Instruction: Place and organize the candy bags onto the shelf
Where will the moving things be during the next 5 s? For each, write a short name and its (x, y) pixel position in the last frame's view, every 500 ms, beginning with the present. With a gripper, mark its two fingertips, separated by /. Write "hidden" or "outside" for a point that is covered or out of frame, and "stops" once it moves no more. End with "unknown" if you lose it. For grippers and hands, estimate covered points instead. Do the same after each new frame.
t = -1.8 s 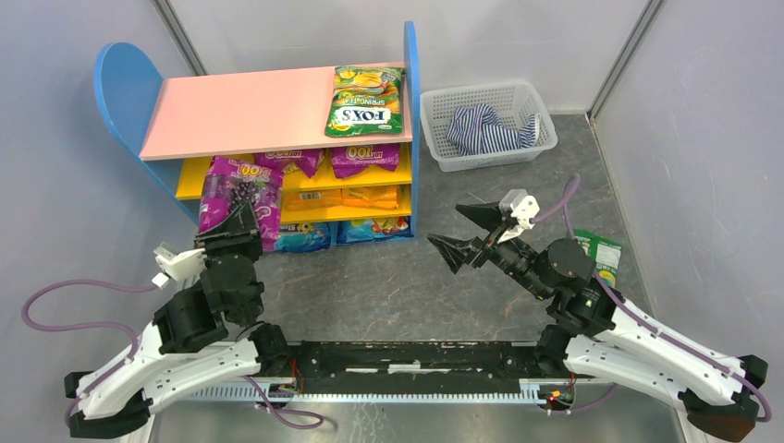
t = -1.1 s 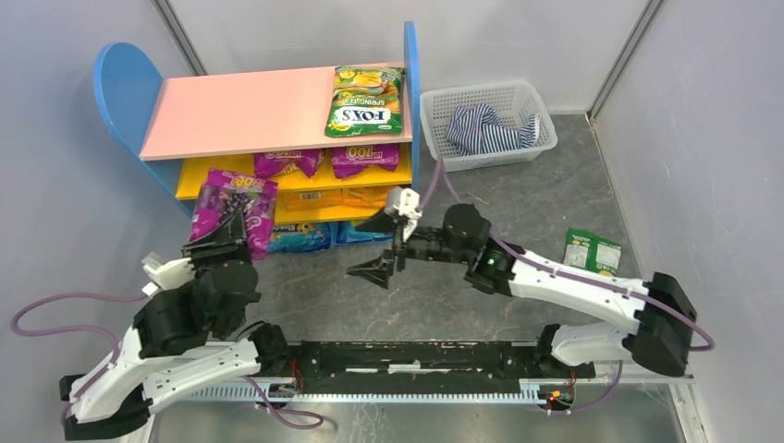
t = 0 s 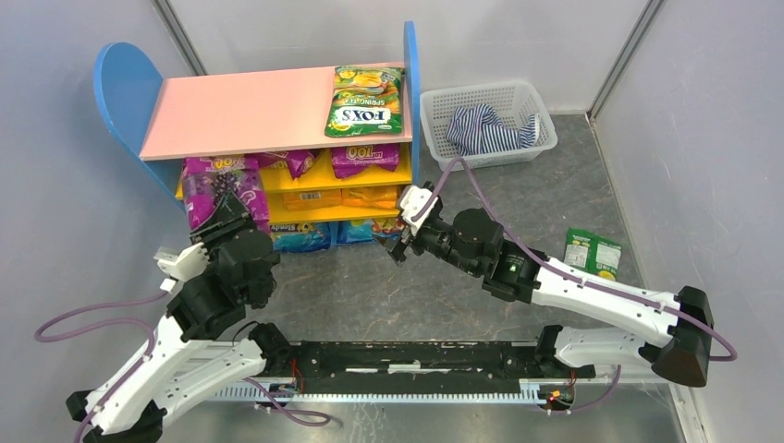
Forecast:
purple candy bag: (225, 192) (213, 178) (204, 169) stops
robot's left gripper: (231, 199)/(228, 192) (213, 189)/(210, 182) (204, 177)/(200, 169) (203, 166)/(198, 159) (205, 183)/(188, 151) (208, 194)/(194, 162) (217, 214)/(208, 189) (208, 199)/(203, 184) (214, 210)/(202, 176) (211, 201)/(206, 187) (207, 183)/(204, 174)
robot's right gripper: (375, 232)/(398, 196) (381, 235)/(404, 199) (382, 237)/(404, 200) (383, 240)/(405, 203) (384, 243)/(405, 205) (387, 243)/(409, 205) stops

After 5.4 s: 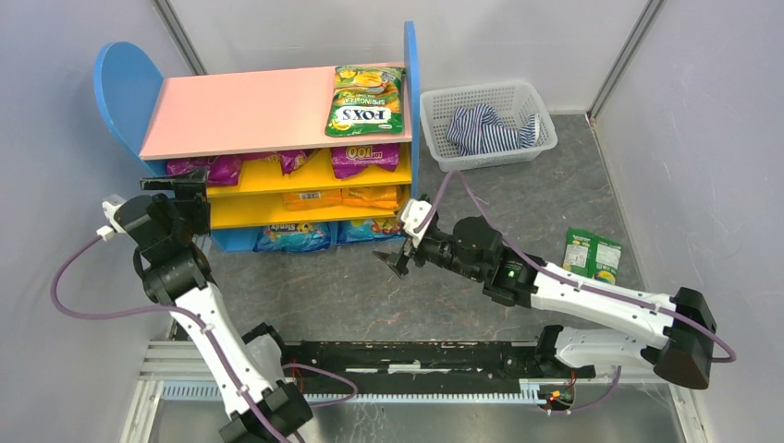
purple candy bag: (277, 153) (277, 153) (277, 153) (279, 152) (283, 153) (273, 169) stops
robot's left gripper: (206, 202)/(203, 171) (195, 207)/(214, 174) (190, 203)/(217, 174) (186, 209)/(215, 180) (181, 212)/(209, 182) (184, 211)/(213, 183) (191, 206)/(220, 181) (192, 206)/(221, 181) (190, 210)/(219, 185) (222, 216)/(252, 197) (286, 231)/(314, 229)
robot's right gripper: (374, 251)/(393, 213) (311, 223)/(334, 200) (274, 178)/(298, 164) (271, 169)/(290, 160) (273, 160)/(273, 160) (277, 196)/(277, 196) (302, 174)/(302, 174) (288, 182)/(304, 166) (358, 250)/(383, 215) (519, 230)/(556, 233) (571, 243)/(603, 261)

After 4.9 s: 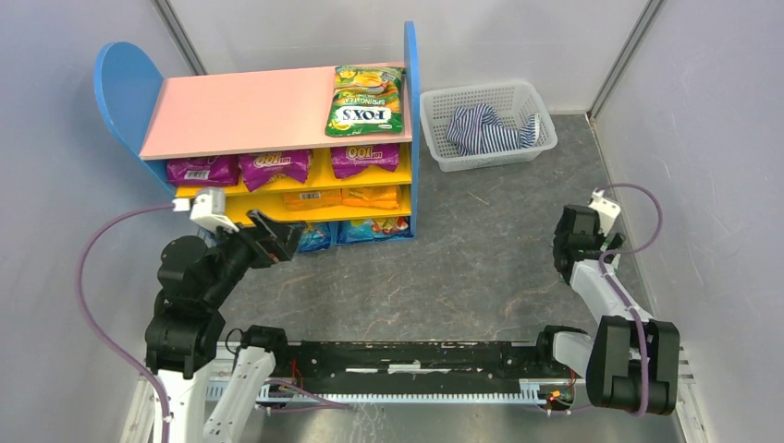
green candy bag: (592, 261) (581, 256) (542, 251) (477, 256) (479, 252) (482, 248) (485, 245) (433, 245) (378, 246) (282, 167) (257, 102)
robot's left gripper: (274, 227)/(303, 221) (307, 237)/(331, 247) (308, 235)/(332, 245) (315, 237)/(339, 243) (316, 237)/(339, 241) (313, 238)/(337, 240) (311, 238)/(336, 240) (307, 237)/(332, 237) (258, 238)/(288, 226) (233, 253)/(262, 236) (232, 258)/(261, 241)
robot's right gripper: (569, 241)/(601, 258) (556, 243)/(587, 259) (487, 243)/(518, 246) (460, 257)/(490, 247) (459, 280)/(481, 256) (468, 272)/(481, 251) (469, 266)/(471, 263) (457, 258)/(457, 258) (406, 265)/(406, 265) (321, 163)/(321, 163) (273, 95)/(273, 95)

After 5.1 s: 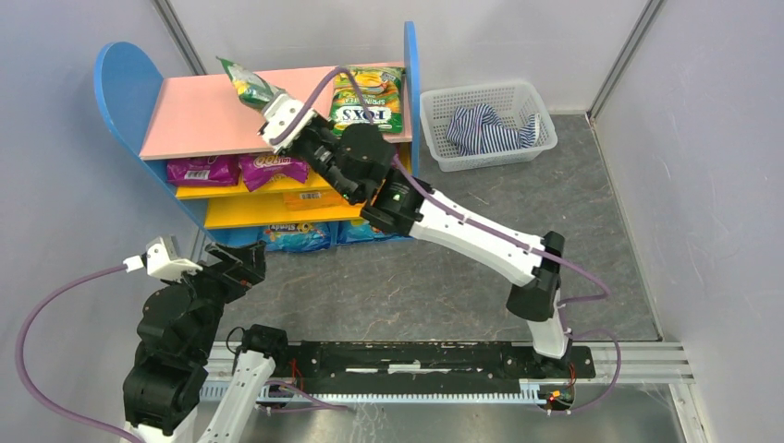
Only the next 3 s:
green candy bag: (255, 93) (280, 109) (290, 108) stops
robot's left gripper: (231, 258)/(260, 241) (234, 259)/(263, 241) (234, 259)/(263, 242) (234, 259)/(263, 242) (230, 255)/(259, 239) (204, 199)/(236, 212) (201, 162)/(234, 175)
robot's right gripper: (273, 101)/(273, 101) (286, 104)/(286, 104) (289, 112)/(289, 112) (274, 126)/(289, 109) (291, 158)/(326, 116) (459, 178)/(506, 140) (514, 173)/(562, 142)

